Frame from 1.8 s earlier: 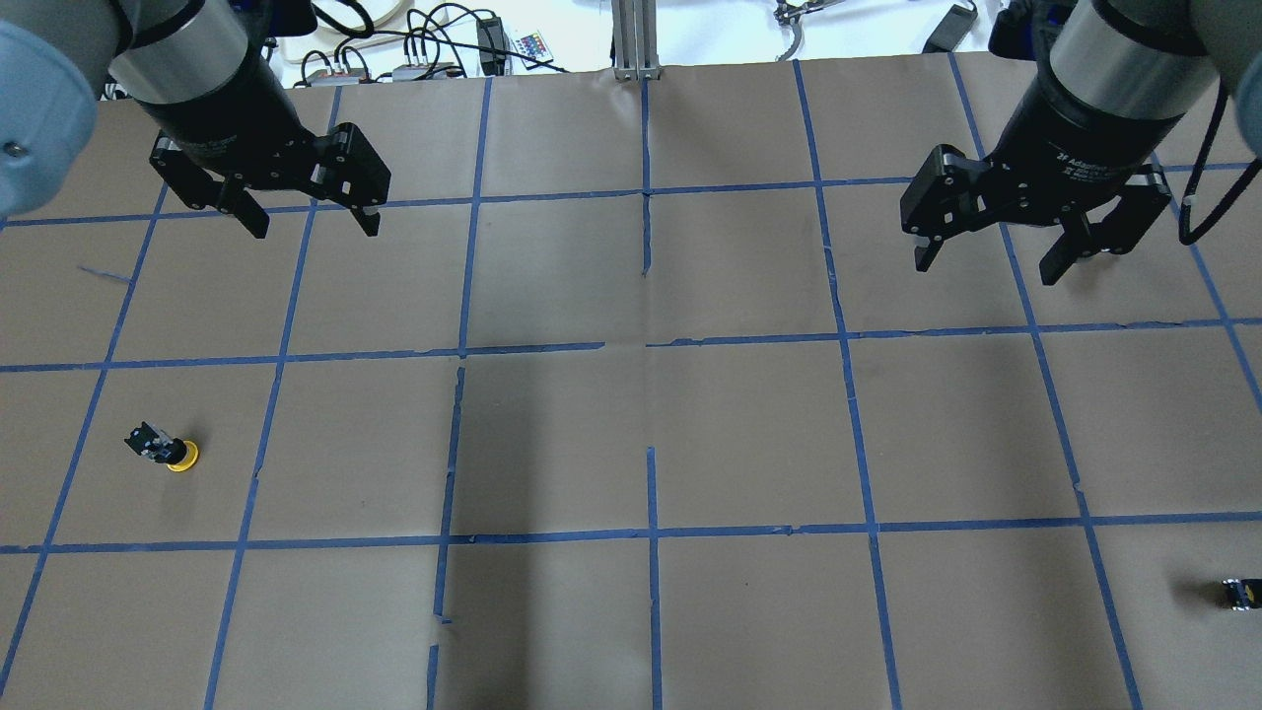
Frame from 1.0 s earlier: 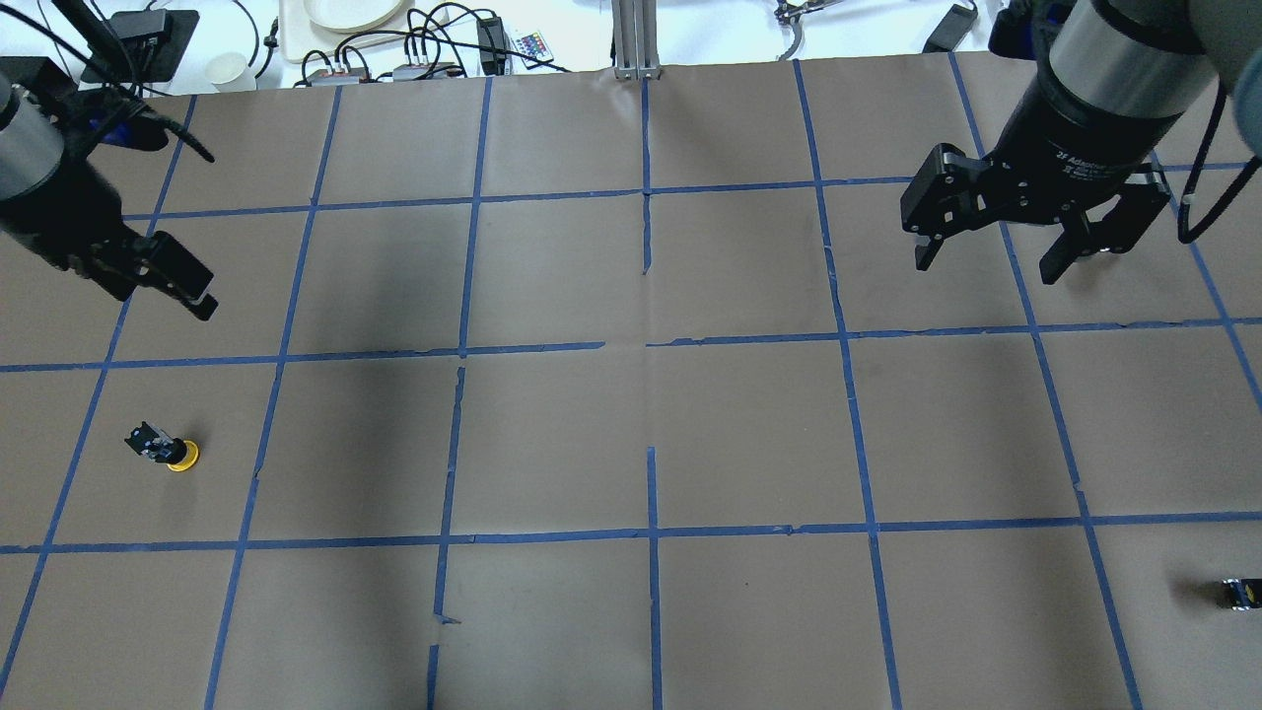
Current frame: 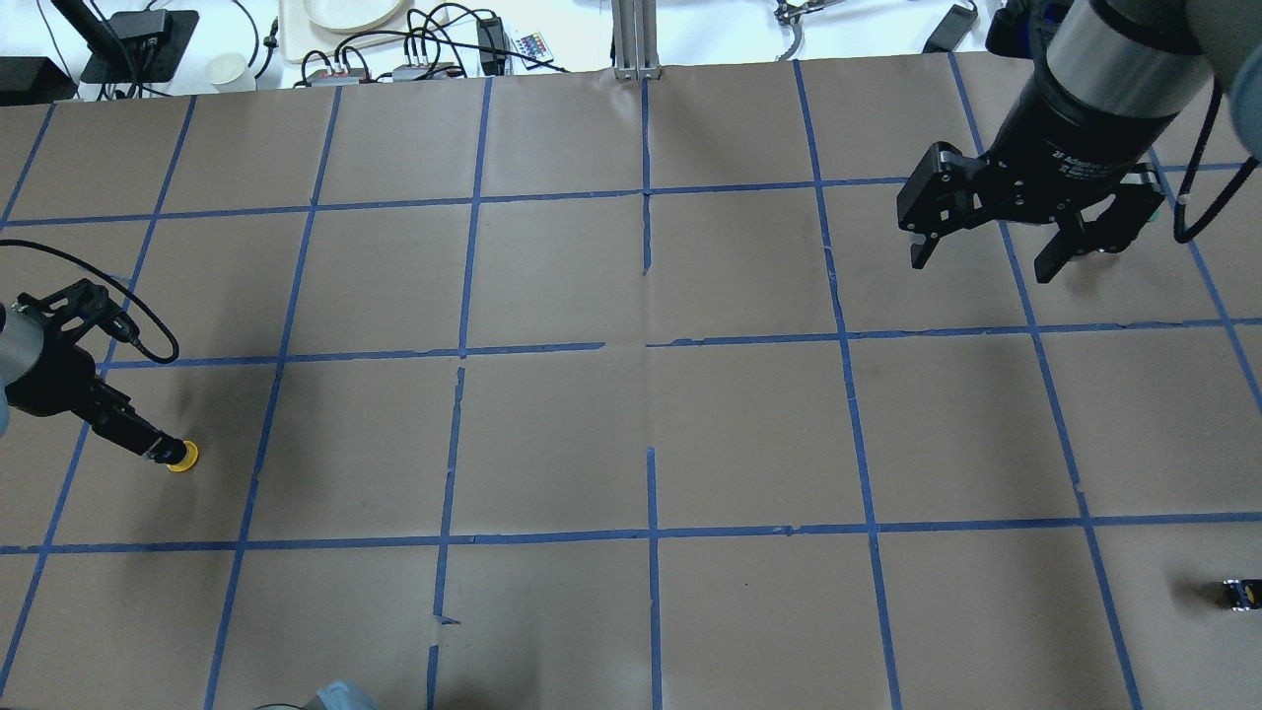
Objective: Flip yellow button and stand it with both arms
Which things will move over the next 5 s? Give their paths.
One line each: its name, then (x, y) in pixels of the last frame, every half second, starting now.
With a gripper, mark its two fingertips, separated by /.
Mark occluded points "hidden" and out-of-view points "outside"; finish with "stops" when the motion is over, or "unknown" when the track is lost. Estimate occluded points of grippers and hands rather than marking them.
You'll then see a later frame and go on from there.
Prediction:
yellow push button: (164, 448) (164, 448) (164, 448) (176, 439) (252, 394) (397, 309) (543, 224) (655, 158) (729, 114) (750, 101) (751, 95)
robot's left gripper: (116, 402)/(161, 440) (121, 410)/(160, 450) (132, 421)/(163, 453) (138, 434)/(156, 452) (203, 401)/(222, 417) (345, 308)/(365, 317) (524, 225)/(544, 217) (625, 157)/(633, 130) (718, 142)/(721, 102) (732, 120)/(734, 75) (732, 115)/(735, 69)
robot's right gripper: (915, 260)/(1027, 272) (918, 260)/(1030, 272) (921, 267)/(1033, 278) (933, 293)/(1052, 304) (933, 312)/(1054, 326) (929, 299)/(1048, 317) (897, 229)/(989, 305) (865, 125)/(906, 233) (848, 48)/(860, 156) (835, 47)/(847, 161) (793, 58)/(807, 172)

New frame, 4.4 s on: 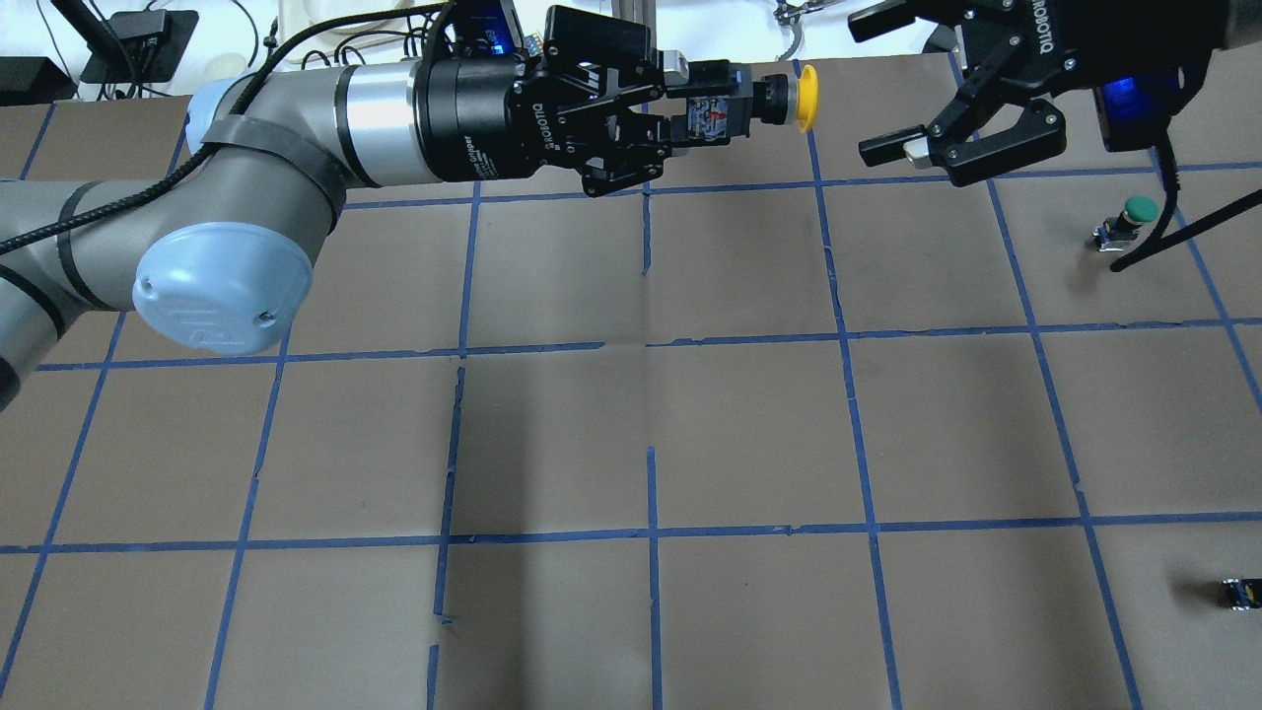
yellow push button: (749, 103) (750, 96) (751, 91) (751, 92) (761, 88) (816, 109) (933, 194) (1048, 275) (1096, 314) (1125, 327) (1155, 340)
robot's left gripper: (731, 125)/(733, 81) (732, 115)/(735, 69) (732, 116)/(734, 70) (732, 116)/(734, 71) (730, 118)/(733, 61) (699, 140)/(712, 30) (656, 112)/(695, 12) (570, 139)/(633, 74) (384, 207)/(475, 187) (257, 218)/(363, 222) (271, 235)/(373, 234)
robot's right gripper: (840, 44)/(851, 157) (797, 60)/(811, 174) (774, 64)/(789, 176) (765, 91)/(772, 150) (766, 89)/(772, 141) (825, 64)/(828, 115) (928, 129)/(946, 179) (1040, 258)/(1085, 282) (1074, 284)/(1120, 287) (1078, 298)/(1118, 285) (1140, 329)/(1169, 306)

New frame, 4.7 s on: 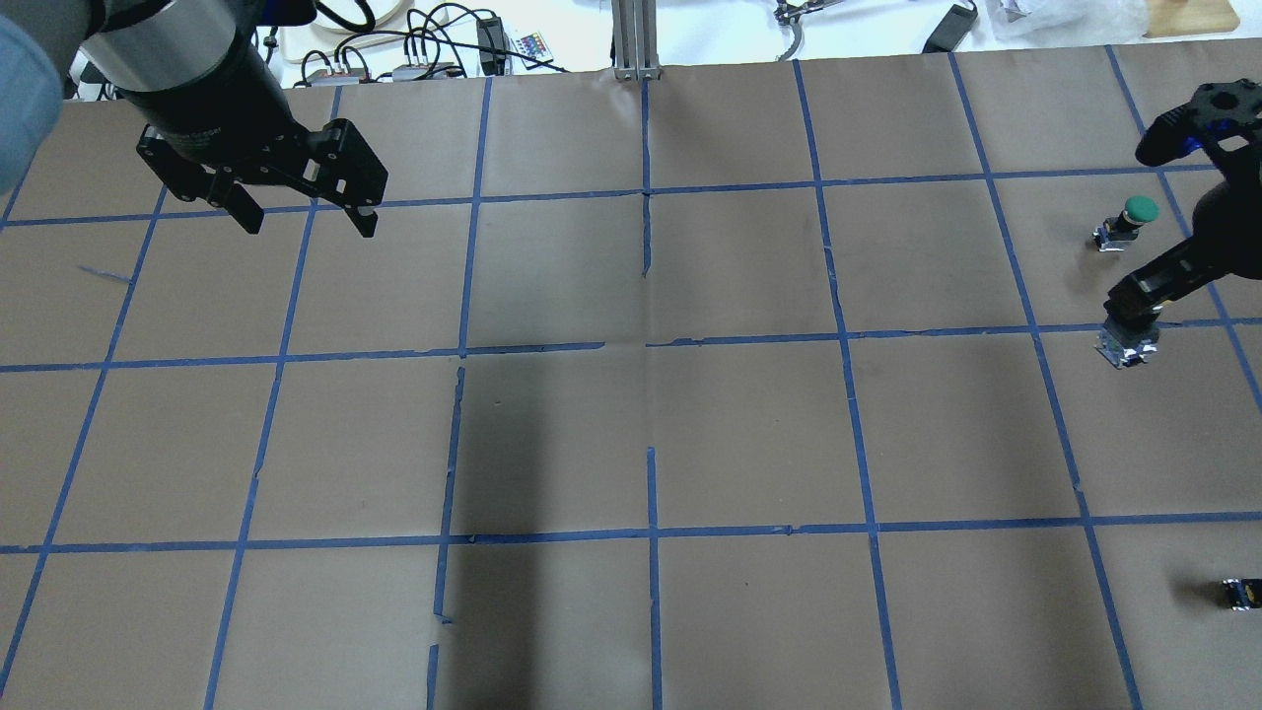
yellow push button: (1138, 331) (1164, 344) (1190, 357) (1201, 361) (1195, 371) (1186, 388) (1178, 394) stops
robot's left gripper: (262, 224)/(366, 227) (264, 238)/(368, 236) (253, 213)/(361, 209) (247, 207)/(357, 204) stops
robot's right gripper: (1103, 305)/(1140, 288) (1146, 341)/(1171, 316) (1180, 362)/(1190, 330) (1191, 359)/(1193, 326) (1186, 372)/(1184, 338) (1182, 391)/(1180, 357) (1172, 398)/(1169, 365) (1178, 408)/(1176, 351) (1226, 378)/(1239, 308) (1214, 332)/(1258, 274) (1078, 305)/(1163, 282)

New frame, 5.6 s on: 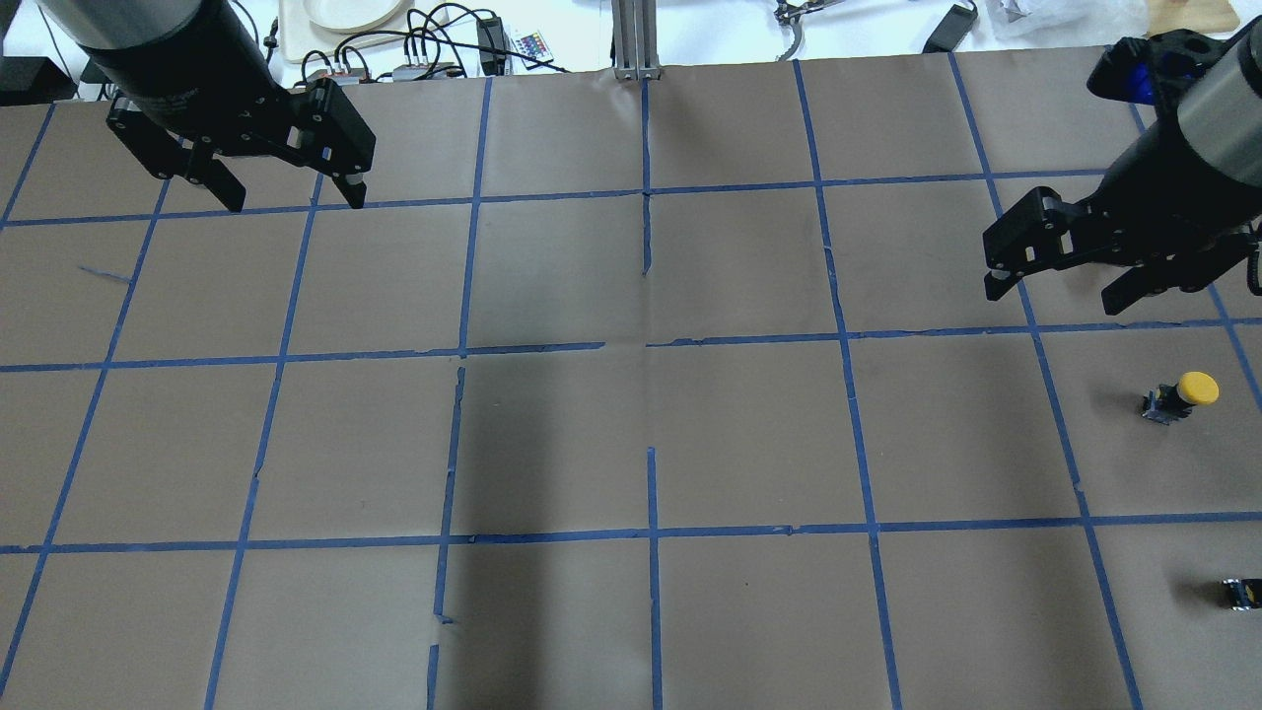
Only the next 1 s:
robot's right gripper: (985, 288)/(1092, 301) (939, 300)/(1054, 313) (933, 306)/(1051, 315)

